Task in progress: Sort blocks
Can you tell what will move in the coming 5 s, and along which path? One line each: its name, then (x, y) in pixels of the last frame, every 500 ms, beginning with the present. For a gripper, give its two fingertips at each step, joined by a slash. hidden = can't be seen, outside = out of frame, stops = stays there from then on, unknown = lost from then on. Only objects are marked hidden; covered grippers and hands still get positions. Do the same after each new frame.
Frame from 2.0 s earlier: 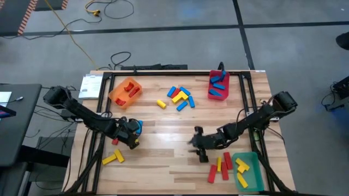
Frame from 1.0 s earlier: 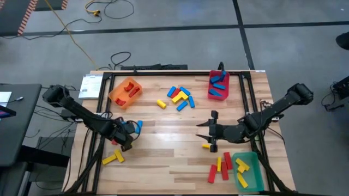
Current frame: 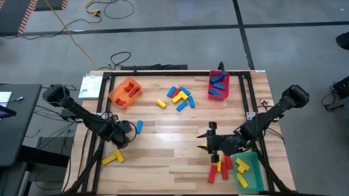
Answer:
red block: hidden hidden (130, 130) (129, 131) (130, 131) (132, 132) (143, 139) (155, 146) (158, 150) stops
robot's left gripper: (122, 128)/(124, 134) (120, 128)/(122, 133) (125, 134)/(127, 140) (126, 133)/(128, 138) (128, 131)/(131, 135) (128, 132)/(130, 135) (143, 139)/(143, 143) (154, 146)/(153, 150) (157, 150)/(155, 154) stops
robot's right gripper: (198, 147)/(197, 138) (198, 148)/(197, 139) (197, 148)/(197, 139) (197, 148)/(197, 139) (197, 149)/(196, 140) (197, 149)/(196, 140) (186, 154)/(184, 145) (169, 157)/(167, 150) (164, 155)/(161, 148) (163, 154)/(161, 149) (162, 153)/(161, 151)

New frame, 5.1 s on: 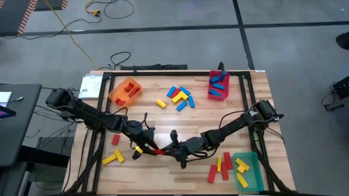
red block: (159, 152) (160, 143) (163, 135) (162, 135) (162, 134) (161, 131) (160, 130) (159, 131) (160, 130) (157, 121) (143, 101)
robot's left gripper: (159, 150)/(157, 154) (158, 140)/(156, 148) (157, 132)/(157, 141) (156, 130)/(157, 139) (156, 128)/(157, 136) (155, 126)/(157, 135) (155, 123)/(157, 131) (158, 126)/(159, 132) (159, 129)/(159, 132) (158, 123)/(158, 125) (135, 99)/(137, 101)
robot's right gripper: (163, 154)/(162, 152) (165, 145)/(165, 143) (167, 138)/(167, 135) (167, 137)/(167, 134) (166, 137)/(166, 134) (165, 134)/(166, 131) (165, 133)/(165, 130) (164, 134)/(164, 131) (165, 134)/(165, 131) (168, 129)/(170, 121) (175, 130)/(178, 121)

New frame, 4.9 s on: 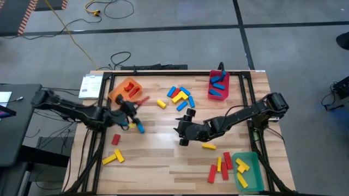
red block: (143, 101) hidden hidden hidden (124, 96) stops
robot's left gripper: (141, 103)/(143, 104) (126, 96)/(128, 97) (122, 96)/(125, 97) (126, 96)/(132, 99) (150, 113)/(152, 120) (164, 137)/(163, 144) (171, 147)/(170, 154) stops
robot's right gripper: (174, 129)/(176, 120) (178, 133)/(180, 124) (180, 139)/(182, 130) (191, 143)/(191, 135) (212, 147)/(213, 139) (215, 150)/(216, 141) (212, 148)/(213, 142) (211, 150)/(211, 147) (222, 150)/(222, 148) (249, 168)/(250, 166) (257, 176)/(258, 174)

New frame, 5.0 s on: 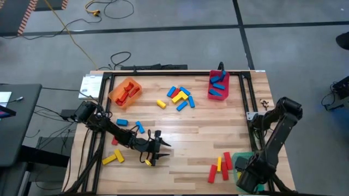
red block: (212, 174) (212, 174) (212, 174) (212, 174) hidden hidden hidden (208, 167) (196, 157) (185, 153) (176, 154)
robot's right gripper: (257, 176)/(258, 174) (256, 178)/(257, 175) (255, 180)/(257, 172) (235, 179)/(236, 171) (216, 175)/(213, 167) (218, 176)/(211, 167) (217, 174)/(211, 166) (215, 169)/(212, 166) (201, 158)/(200, 154) (188, 156)/(186, 152) (181, 153)/(180, 149)

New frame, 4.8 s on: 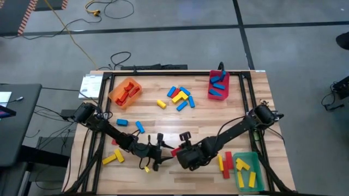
red block: (178, 151) (173, 158) (172, 163) (172, 163) (164, 141) (155, 119) hidden hidden hidden hidden hidden
robot's left gripper: (175, 150)/(173, 158) (176, 154)/(175, 160) (175, 160)/(175, 162) (175, 161)/(174, 163) (169, 145)/(169, 147) (156, 117)/(156, 119) (140, 100)/(140, 102) (129, 94)/(131, 96) (126, 94)/(127, 95) (125, 95)/(127, 97) (124, 94)/(130, 99)
robot's right gripper: (182, 152)/(181, 148) (180, 157)/(179, 153) (179, 163)/(177, 159) (180, 162)/(178, 156) (191, 154)/(190, 145) (193, 146)/(192, 139) (186, 129)/(185, 123) (182, 112)/(180, 106) (184, 108)/(182, 103) (184, 105)/(182, 99) (184, 109)/(182, 104)

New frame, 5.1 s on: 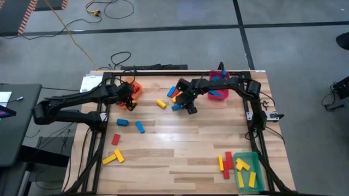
blue block: (177, 107) (177, 110) (176, 114) (174, 117) (186, 106) (209, 93) (215, 90) (216, 89) (216, 89) (216, 89) hidden
robot's left gripper: (125, 94)/(131, 99) (135, 93)/(141, 100) (144, 100)/(148, 108) (155, 107)/(158, 116) (164, 114)/(165, 124) (171, 129)/(172, 138) (172, 138)/(171, 148) (172, 139)/(171, 148) (171, 139)/(171, 148) (160, 137)/(160, 147) (145, 143)/(144, 153)
robot's right gripper: (184, 109)/(181, 104) (183, 110)/(182, 107) (184, 114)/(183, 111) (180, 117)/(179, 114) (192, 106)/(192, 103) (218, 93)/(219, 90) (227, 92)/(228, 89) (225, 91)/(226, 88) (224, 91)/(226, 88) (224, 92)/(226, 87) (222, 94)/(225, 89)

